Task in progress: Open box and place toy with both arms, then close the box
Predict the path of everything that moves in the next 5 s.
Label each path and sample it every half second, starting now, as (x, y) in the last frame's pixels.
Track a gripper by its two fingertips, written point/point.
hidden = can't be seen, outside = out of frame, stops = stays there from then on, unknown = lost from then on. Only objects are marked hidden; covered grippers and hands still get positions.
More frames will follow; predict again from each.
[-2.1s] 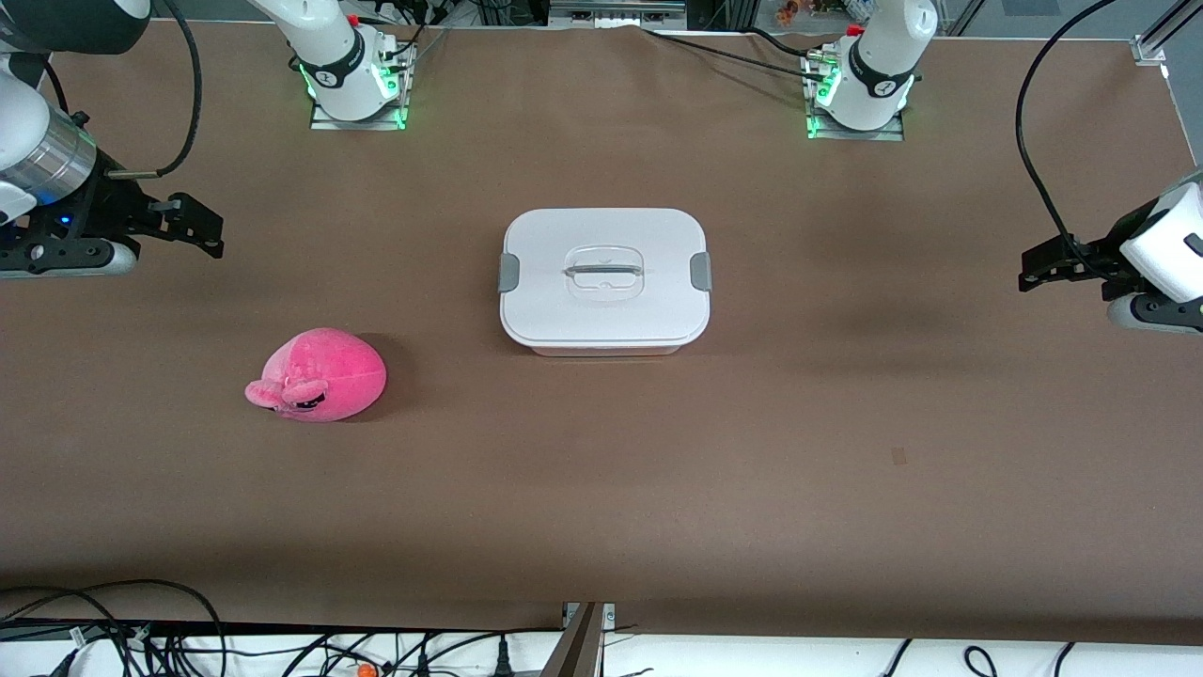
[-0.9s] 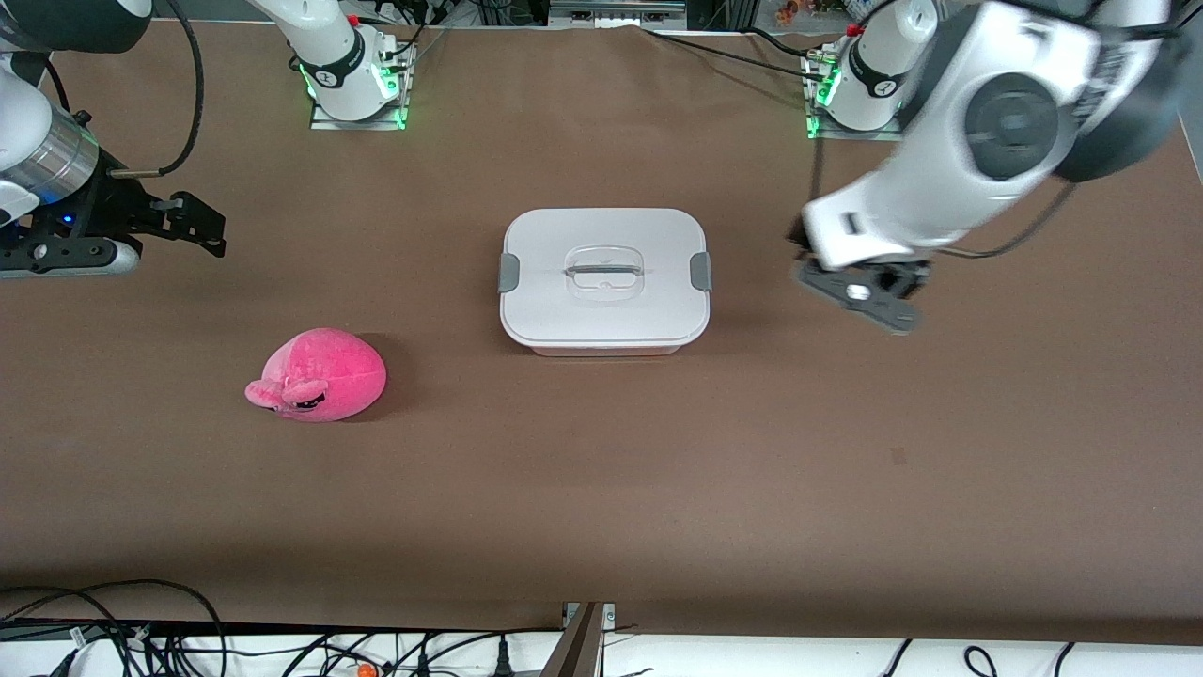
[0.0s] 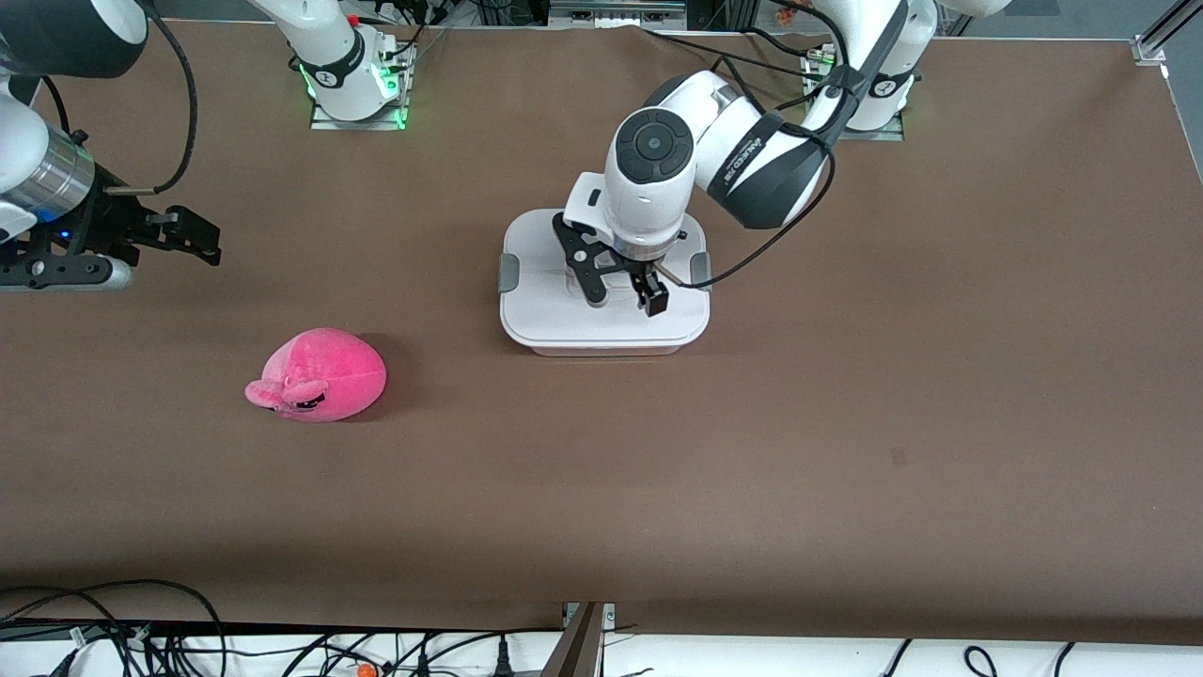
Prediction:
white box lid with grey clips: (603, 276) (603, 276) (603, 279) (603, 282) (606, 282) (620, 282) (702, 295) (873, 333) (996, 333) (1017, 331) (1019, 331)
pink plush toy: (320, 374) (320, 374) (320, 374) (320, 374) (320, 374) (320, 374) (320, 374) (320, 374) (321, 376) (317, 379) (332, 353)
robot's left gripper: (619, 253)/(644, 303) (609, 254)/(619, 304) (610, 257)/(617, 301) (611, 274)/(612, 283) (611, 270)/(611, 274) (620, 262)/(621, 266) (703, 274)/(704, 278) (886, 317)/(888, 322) (1027, 323)/(1028, 328) (1044, 322)/(1045, 327) (1045, 322)/(1046, 327)
robot's right gripper: (140, 260)/(214, 259) (146, 263)/(221, 260) (168, 270)/(240, 261) (223, 303)/(286, 291) (240, 351)/(300, 340) (239, 376)/(296, 369) (257, 374)/(312, 370) (269, 376)/(315, 373) (289, 376)/(303, 375) (292, 378)/(294, 377) (275, 352)/(277, 352)

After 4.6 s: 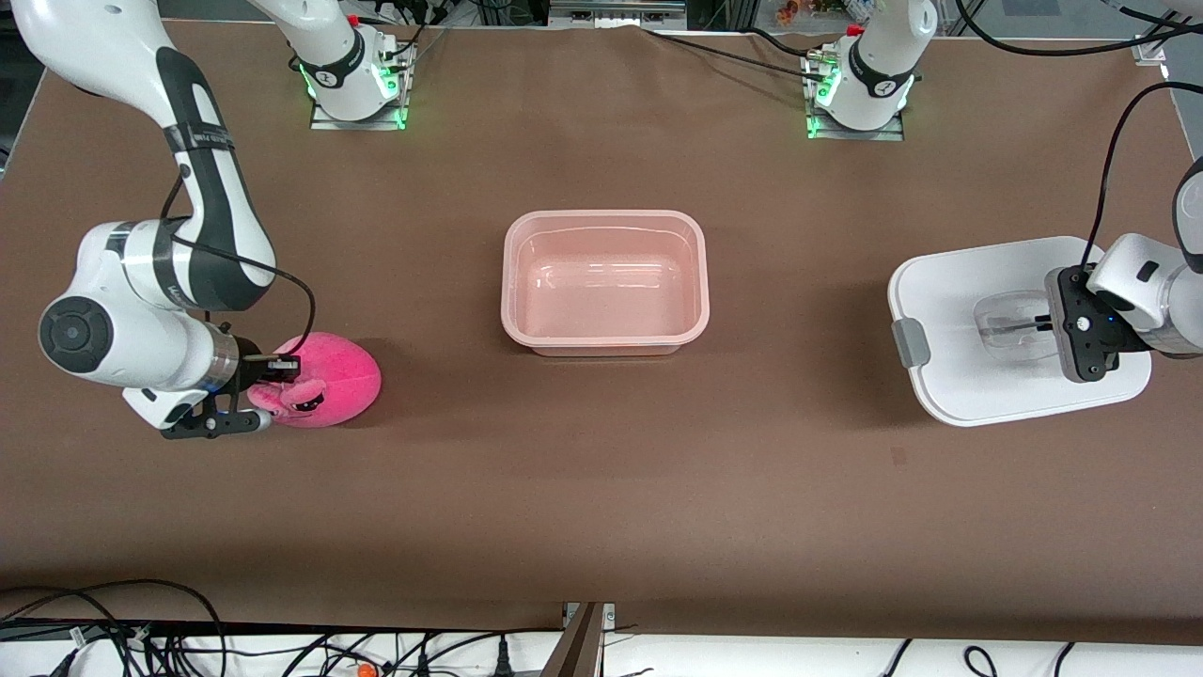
white box lid with grey clips: (1019, 331) (1019, 331) (1019, 331) (1019, 331) (1019, 331) (1019, 331) (1019, 331) (1019, 331) (1019, 331) (1012, 331) (937, 328)
pink plush toy: (316, 380) (337, 344) (396, 301) (477, 267) (520, 270) (552, 278) (566, 277) (584, 284) (603, 291) (617, 293) (620, 293)
robot's left gripper: (1046, 322)/(1047, 327) (1045, 322)/(1046, 327) (1045, 322)/(1045, 327) (1045, 322)/(1045, 327) (1044, 322)/(1045, 327) (1044, 322)/(1045, 327) (1044, 322)/(1045, 327) (1044, 322)/(1045, 327) (1043, 322)/(1044, 327) (1042, 322)/(1042, 327) (965, 322)/(965, 327)
robot's right gripper: (289, 377)/(291, 376) (279, 342)/(281, 342) (372, 285)/(374, 284) (480, 232)/(481, 230) (544, 235)/(545, 233) (565, 247)/(566, 245) (569, 251)/(570, 249) (589, 294)/(593, 280) (619, 312)/(637, 270) (509, 365)/(555, 321) (331, 346)/(395, 299)

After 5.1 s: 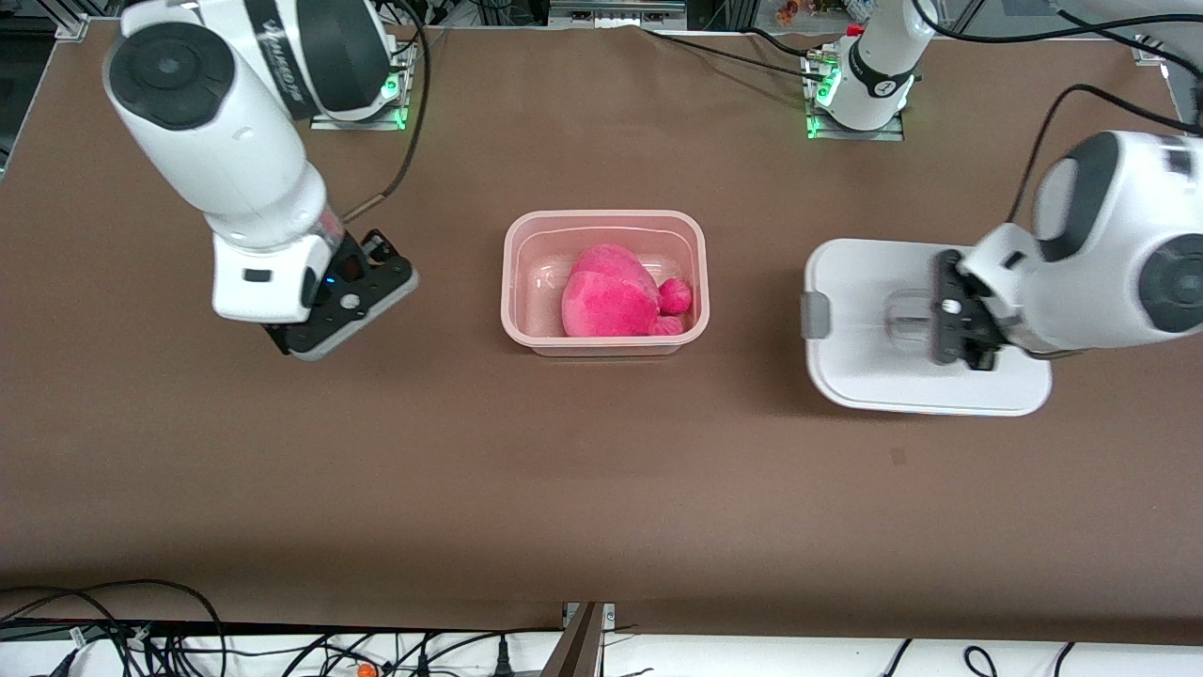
white box lid with grey clips: (927, 327) (737, 322) (658, 302) (609, 288) (604, 279) stops
robot's left gripper: (949, 322)/(949, 326) (753, 312)/(753, 316) (649, 281)/(649, 285) (614, 278)/(615, 282) (609, 268)/(609, 272) (612, 261)/(613, 265) (613, 262)/(613, 266) (611, 267)/(611, 271) (613, 265)/(614, 281) (645, 275)/(654, 328) (762, 344)/(793, 400)
robot's right gripper: (320, 342)/(386, 296) (242, 268)/(317, 246) (161, 227)/(236, 215) (151, 228)/(227, 220) (134, 219)/(211, 217) (129, 228)/(204, 230) (132, 239)/(206, 240) stops

